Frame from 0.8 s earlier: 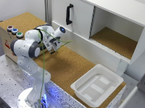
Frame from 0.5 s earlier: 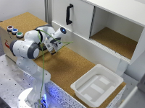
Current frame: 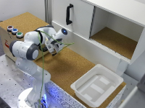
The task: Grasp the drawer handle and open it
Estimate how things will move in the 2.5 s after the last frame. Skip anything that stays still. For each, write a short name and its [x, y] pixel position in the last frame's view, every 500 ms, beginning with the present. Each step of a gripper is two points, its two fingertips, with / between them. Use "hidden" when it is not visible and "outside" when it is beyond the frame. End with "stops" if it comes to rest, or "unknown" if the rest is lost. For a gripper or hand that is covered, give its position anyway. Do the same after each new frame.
gripper: [53, 48]/[52, 46] [55, 48]/[54, 47] [59, 51]/[55, 46] [62, 49]/[56, 43] [62, 45]/[55, 42] [62, 45]/[55, 43]

